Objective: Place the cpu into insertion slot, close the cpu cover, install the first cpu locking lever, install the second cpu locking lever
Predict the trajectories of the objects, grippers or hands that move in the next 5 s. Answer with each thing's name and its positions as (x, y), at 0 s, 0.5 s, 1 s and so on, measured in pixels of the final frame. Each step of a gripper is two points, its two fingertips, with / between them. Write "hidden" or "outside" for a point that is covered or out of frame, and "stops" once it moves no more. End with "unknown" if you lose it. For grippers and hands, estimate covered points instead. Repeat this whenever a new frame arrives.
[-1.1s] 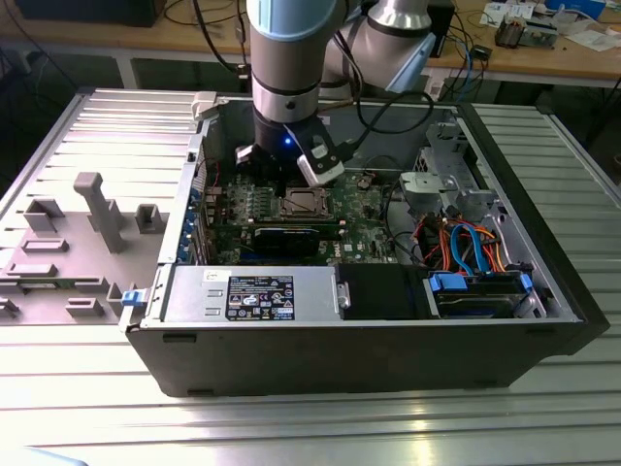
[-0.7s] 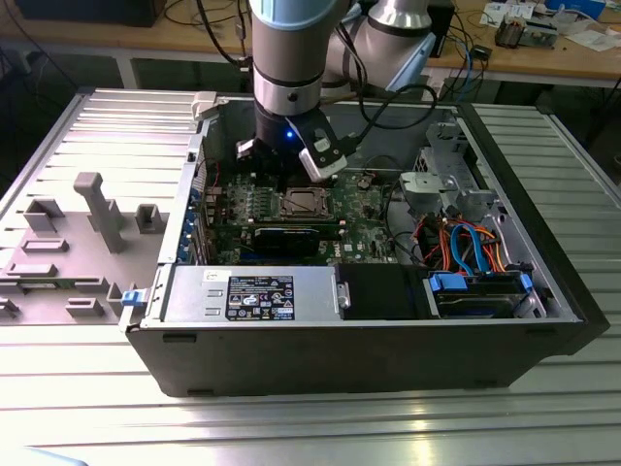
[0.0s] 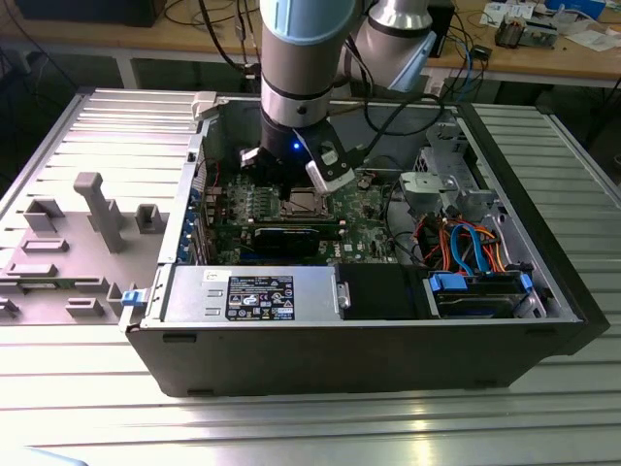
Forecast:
gripper: (286, 195)/(285, 195) (291, 195)/(291, 195) (290, 198)/(290, 198) (287, 201)/(286, 201) (282, 205)/(282, 205) (281, 208)/(280, 208) (279, 213)/(279, 213) (279, 215)/(279, 215) stops

